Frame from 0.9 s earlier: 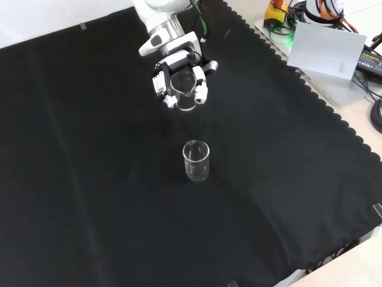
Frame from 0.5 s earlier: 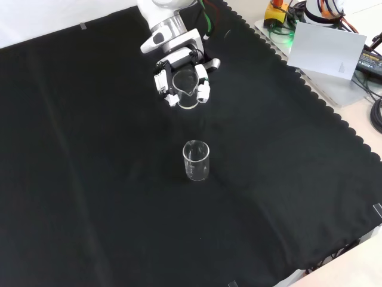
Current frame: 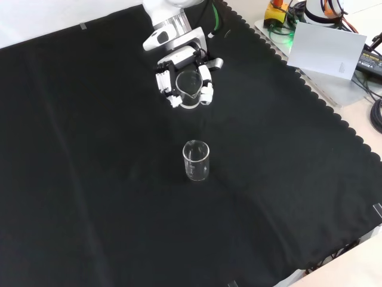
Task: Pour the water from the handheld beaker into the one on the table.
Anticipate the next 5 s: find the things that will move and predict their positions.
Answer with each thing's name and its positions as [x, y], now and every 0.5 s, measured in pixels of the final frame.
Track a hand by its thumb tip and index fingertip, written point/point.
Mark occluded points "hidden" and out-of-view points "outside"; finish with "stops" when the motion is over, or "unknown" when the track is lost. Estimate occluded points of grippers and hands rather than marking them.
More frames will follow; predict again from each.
clear glass beaker: [189, 89] [195, 98] [198, 107] [197, 113] [195, 116] [195, 118] [195, 120] [196, 122] [198, 124] [196, 124] [195, 124]
white five-fingered robot hand: [205, 103]/[177, 106] [209, 114]/[183, 116] [210, 124]/[184, 124] [208, 129]/[183, 129] [206, 132]/[181, 131] [205, 133]/[180, 132] [205, 135]/[180, 133] [205, 136]/[180, 135] [208, 138]/[182, 136] [205, 138]/[180, 136] [204, 137]/[178, 136]

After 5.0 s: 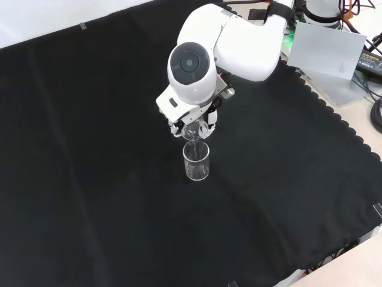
clear glass beaker: [195, 124] [196, 124] [198, 125] [199, 126] [201, 126] [202, 127] [202, 126] [204, 127] [205, 126] [203, 122] [201, 117]
white five-fingered robot hand: [204, 137]/[178, 136] [205, 137]/[179, 136] [207, 137]/[181, 136] [208, 138]/[181, 137] [209, 138]/[183, 138] [211, 139]/[184, 138] [210, 138]/[184, 138] [212, 138]/[185, 138] [213, 138]/[186, 137] [212, 135]/[186, 134] [212, 132]/[186, 130]

